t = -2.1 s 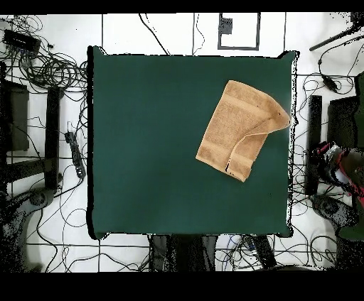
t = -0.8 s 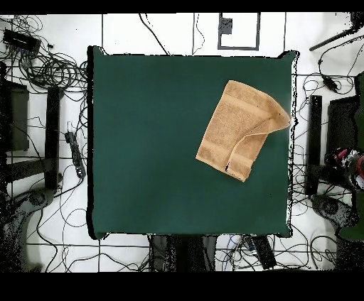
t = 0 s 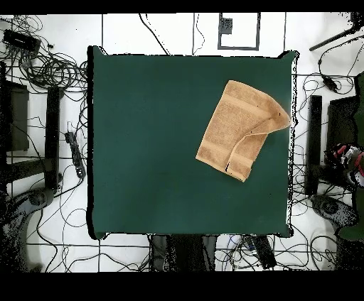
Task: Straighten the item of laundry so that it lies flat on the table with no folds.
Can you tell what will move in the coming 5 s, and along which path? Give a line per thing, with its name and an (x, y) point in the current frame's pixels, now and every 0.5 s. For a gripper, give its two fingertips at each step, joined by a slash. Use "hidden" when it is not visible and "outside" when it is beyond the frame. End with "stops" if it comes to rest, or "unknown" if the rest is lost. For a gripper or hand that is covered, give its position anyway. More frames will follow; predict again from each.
gripper: (337, 155)/(347, 164) (336, 147)/(345, 156) (325, 138)/(333, 147) (316, 133)/(322, 144) (309, 130)/(314, 142) (312, 121)/(315, 132) (314, 116)/(314, 127) (314, 114)/(313, 126) (328, 123)/(328, 135) (347, 142)/(350, 154) (351, 157)/(360, 167)

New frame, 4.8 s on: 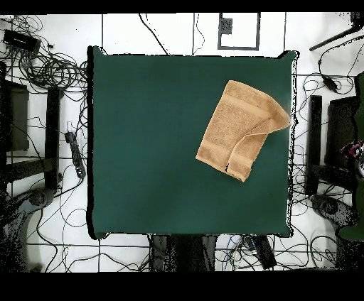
gripper: (352, 154)/(358, 165) (351, 159)/(361, 168) (354, 163)/outside (360, 165)/outside (362, 167)/outside outside outside outside outside outside outside

